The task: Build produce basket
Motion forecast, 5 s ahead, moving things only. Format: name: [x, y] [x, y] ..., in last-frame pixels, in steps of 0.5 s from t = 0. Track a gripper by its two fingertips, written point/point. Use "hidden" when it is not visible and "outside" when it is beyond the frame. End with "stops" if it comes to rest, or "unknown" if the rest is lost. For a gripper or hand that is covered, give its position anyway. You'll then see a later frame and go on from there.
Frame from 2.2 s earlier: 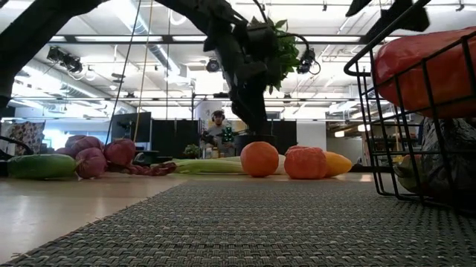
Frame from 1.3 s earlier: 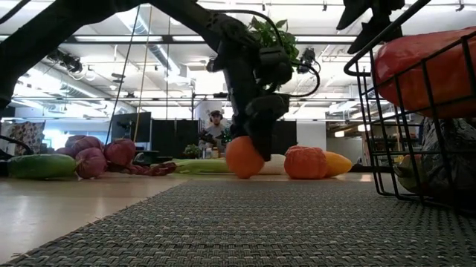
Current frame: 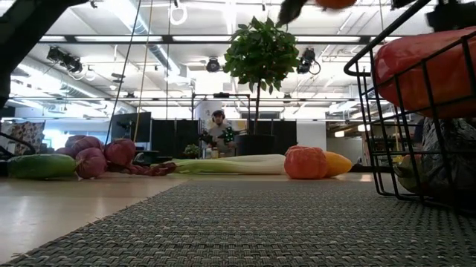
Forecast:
ribbed red tomato: [306, 162] [306, 162] [306, 162] [306, 162] [306, 162] [306, 162] [315, 163] [337, 163] [343, 163] stops
robot's left gripper: outside outside outside [403, 40]/outside [315, 106]/[346, 87] [285, 142]/[311, 134] [294, 151]/[322, 139] [298, 156]/[326, 144] [300, 146]/[327, 129] [284, 77]/[301, 55] [254, 45]/[266, 24]
robot's right gripper: outside/[450, 31] outside outside outside outside [441, 1]/[450, 32] [438, 9]/[447, 38] [441, 8]/[451, 37] [415, 39]/[431, 56] [371, 94]/[397, 108] [341, 127]/[377, 142]

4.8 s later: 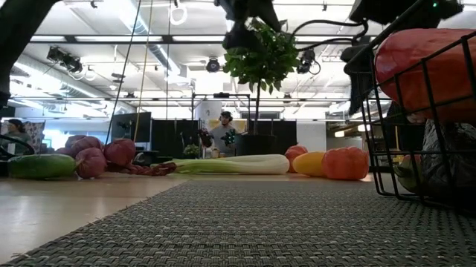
ribbed red tomato: [345, 163] [337, 163] [331, 153] [356, 89] [424, 26] hidden hidden hidden hidden hidden hidden
robot's left gripper: [267, 53]/[280, 30] [239, 44]/[250, 24] [222, 34]/[231, 13] [217, 30]/[228, 8] [226, 23]/[241, 0] outside outside outside [177, 17]/[200, 1] [171, 88]/[181, 81] [185, 110]/[194, 103]
robot's right gripper: [356, 115]/[390, 130] [328, 154]/[364, 165] [317, 160]/[351, 172] [345, 75]/[371, 109] outside/[445, 27] outside outside outside outside/[463, 24] outside/[450, 18] outside/[390, 33]

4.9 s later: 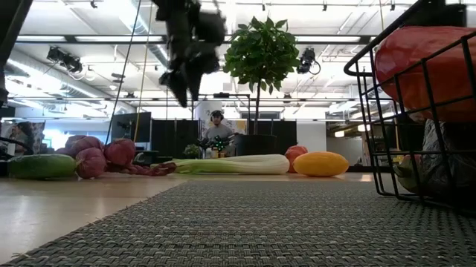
leek: [228, 165] [228, 165] [228, 165] [228, 165] [232, 165] [228, 161] [230, 131] [248, 70] [262, 39] [294, 33] [326, 26]
green cucumber: [42, 166] [42, 166] [42, 166] [42, 166] [42, 166] [35, 166] [29, 166] stops
bunch of red onions: [106, 157] [106, 157] [106, 157] [106, 157] [106, 157] [100, 158] [95, 158] stops
robot's left gripper: [186, 108]/[197, 101] [205, 125]/[210, 114] [217, 144]/[217, 140] [223, 150]/[221, 147] [218, 168]/[217, 169] [208, 170]/[208, 170] [225, 122]/[226, 122] [241, 59]/[242, 57] [266, 21]/[267, 18] outside outside
robot's right gripper: outside/[403, 32] outside/[371, 36] outside/[356, 31] outside/[359, 29] outside/[357, 21] outside/[357, 21] outside/[356, 26] outside/[341, 21] outside/[337, 34] outside/[325, 37] outside/[323, 14]

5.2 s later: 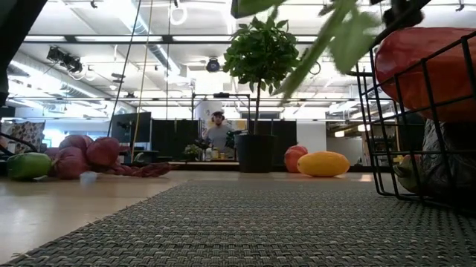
robot's left gripper: outside [263, 16]/[268, 1] [262, 14]/outside [257, 9]/outside [257, 13]/outside [260, 15]/[267, 1] [256, 17]/[263, 3] [250, 21]/[256, 7] [251, 23]/[257, 10] [219, 30]/[224, 18] [147, 40]/[138, 21]

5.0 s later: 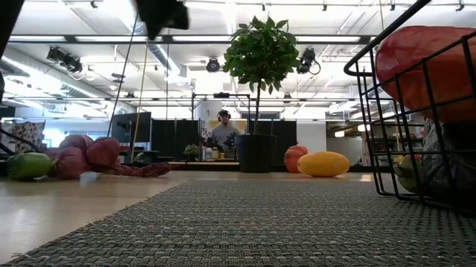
carrot with green top: hidden hidden hidden hidden hidden [19, 157] hidden hidden hidden hidden [463, 6]
robot's left gripper: [147, 40]/[138, 21] outside outside outside outside outside outside outside outside outside outside

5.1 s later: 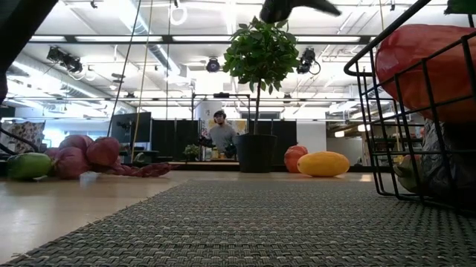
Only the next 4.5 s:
yellow mango: [323, 164] [323, 164] [323, 164] [323, 164] [323, 164] [323, 164] [323, 164] [317, 163] [304, 163] [303, 163]
robot's left gripper: [340, 12]/outside [281, 29]/[291, 9] outside outside outside outside outside outside stops
robot's right gripper: outside outside outside/[394, 9] [341, 26]/[353, 48] [325, 80]/[327, 93] [321, 105]/[315, 112] [337, 137]/[328, 140] [340, 159]/[332, 157] [324, 163]/[317, 162] [315, 173]/[317, 171]

